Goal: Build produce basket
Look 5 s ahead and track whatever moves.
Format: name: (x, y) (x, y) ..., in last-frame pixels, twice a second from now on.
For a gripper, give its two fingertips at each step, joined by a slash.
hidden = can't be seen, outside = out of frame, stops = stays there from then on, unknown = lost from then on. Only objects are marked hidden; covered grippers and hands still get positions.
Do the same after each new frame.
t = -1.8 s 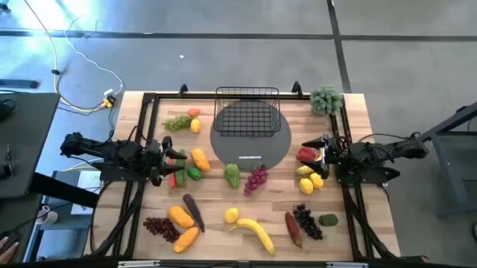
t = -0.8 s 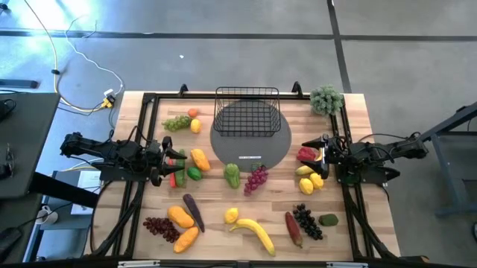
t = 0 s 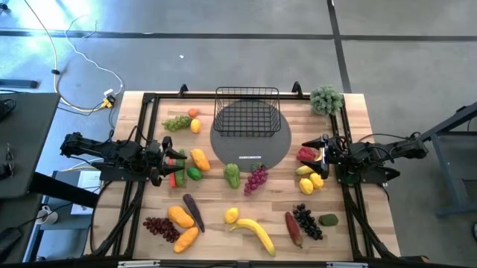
robot's right gripper: (300, 160)/(301, 145) (300, 160)/(301, 145) (300, 160)/(301, 145) (300, 160)/(301, 145) (301, 158)/(301, 145) (309, 143)/(309, 134) (300, 148)/(307, 144) (293, 166)/(307, 159) (293, 179)/(309, 172) (296, 187)/(311, 177) (296, 191)/(309, 177)

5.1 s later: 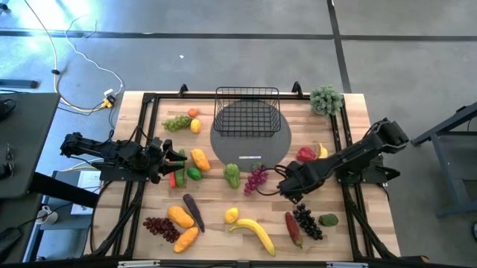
yellow lemon: (306, 186) (306, 186) (306, 186) (306, 186) (306, 188) (306, 190) (300, 188) (277, 163) (261, 139) (263, 120) (266, 101)
robot's left gripper: (187, 160)/(185, 167) (187, 160)/(185, 167) (187, 160)/(185, 167) (187, 160)/(185, 166) (187, 160)/(185, 166) (187, 160)/(185, 166) (187, 157)/(185, 164) (187, 152)/(186, 159) (187, 151)/(185, 157) (185, 141)/(184, 146) (181, 132)/(182, 136)
robot's right gripper: (296, 191)/(308, 177) (297, 192)/(307, 177) (298, 192)/(308, 178) (300, 191)/(308, 179) (301, 189)/(306, 182) (302, 190)/(306, 185) (292, 184)/(298, 180) (271, 162)/(276, 159) (255, 134)/(260, 130) (259, 101)/(264, 97) (262, 95)/(267, 92)

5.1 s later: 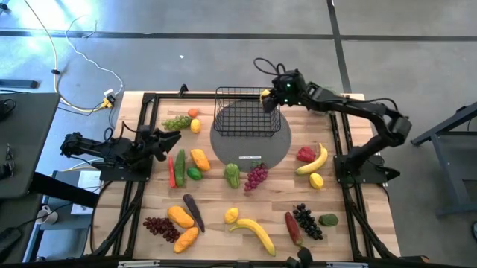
yellow lemon: (266, 97) (266, 100) (265, 104) (264, 112) (265, 112) (264, 116) stops
robot's left gripper: (180, 132)/(181, 135) (178, 129)/(180, 131) (178, 128)/(180, 131) (178, 128)/(180, 131) (179, 129)/(180, 133) (179, 130)/(181, 134) (176, 125)/(179, 129) (173, 121)/(175, 126) (175, 123)/(179, 129) (182, 134)/(187, 140) (185, 148)/(192, 153)
robot's right gripper: (262, 97)/(267, 94) (261, 102)/(266, 98) (260, 106)/(263, 100) (259, 113)/(262, 108) (261, 113)/(264, 106) (261, 112)/(266, 103) (262, 106)/(269, 98) (265, 104)/(273, 96) (264, 116)/(271, 108) (261, 131)/(269, 123) (261, 134)/(268, 126)

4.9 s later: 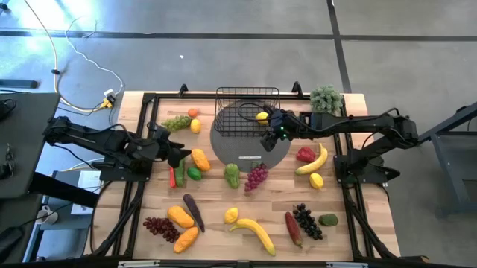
green cucumber: (180, 168) (180, 168) (180, 168) (179, 168) (179, 168) (178, 168) (183, 160) (189, 150) (199, 122) (212, 94) (220, 97)
orange carrot: (172, 173) (172, 173) (172, 173) (170, 175) (167, 178) (165, 181) stops
robot's left gripper: (185, 146)/(192, 152) (181, 152)/(190, 155) (174, 157)/(185, 159) (172, 160)/(184, 162) (172, 162)/(185, 164) (175, 164)/(184, 165) (180, 165)/(185, 165) (190, 145)/(195, 145) (199, 115)/(203, 116) (212, 88)/(216, 90) (223, 90)/(227, 92)
robot's right gripper: (261, 134)/(268, 126) (262, 131)/(270, 122) (264, 131)/(271, 122) (265, 132)/(272, 123) (265, 132)/(272, 123) (266, 132)/(272, 123) (267, 130)/(273, 121) (267, 127)/(274, 117) (261, 122)/(269, 114) (261, 117)/(270, 110) (263, 113)/(273, 107)

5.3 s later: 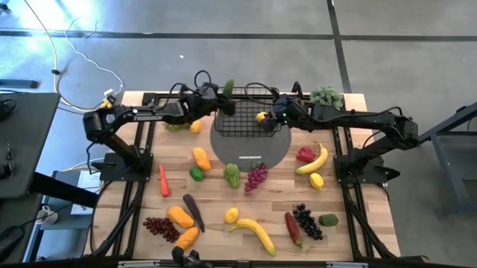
green cucumber: (226, 99) (227, 103) (230, 108) (238, 121) stops
robot's left gripper: (226, 94)/(230, 96) (226, 98)/(230, 99) (225, 99)/(231, 101) (223, 98)/(231, 101) (223, 96)/(230, 100) (219, 113)/(225, 118) (220, 125)/(225, 132) stops
robot's right gripper: (265, 114)/(274, 108) (265, 115)/(274, 109) (267, 117)/(276, 111) (269, 118)/(278, 111) (265, 131)/(272, 124) (274, 149)/(281, 143) (290, 160)/(298, 153) (302, 158)/(309, 148) (308, 157)/(314, 146) (307, 155)/(313, 144) (308, 160)/(314, 150)

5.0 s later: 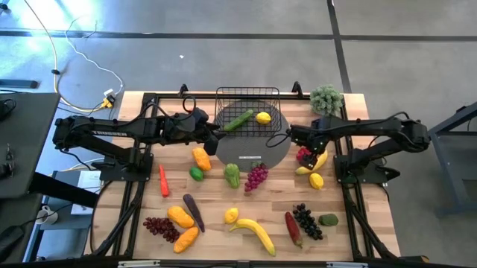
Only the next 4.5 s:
red bell pepper: (306, 155) (305, 155) (305, 155) (304, 154) (299, 148) (294, 137) (285, 123) (269, 109) (259, 110) (254, 121)
robot's left gripper: (220, 127)/(226, 133) (220, 126)/(226, 132) (220, 126)/(226, 132) (219, 123)/(225, 130) (216, 114)/(223, 120) (213, 111)/(219, 117) stops
robot's right gripper: (308, 160)/(314, 150) (307, 163)/(313, 153) (304, 160)/(310, 150) (305, 159)/(309, 154) (297, 155)/(302, 151) (297, 144)/(303, 139) (286, 118)/(292, 112) (266, 105)/(271, 99) (261, 119)/(265, 113) (262, 125)/(267, 115)

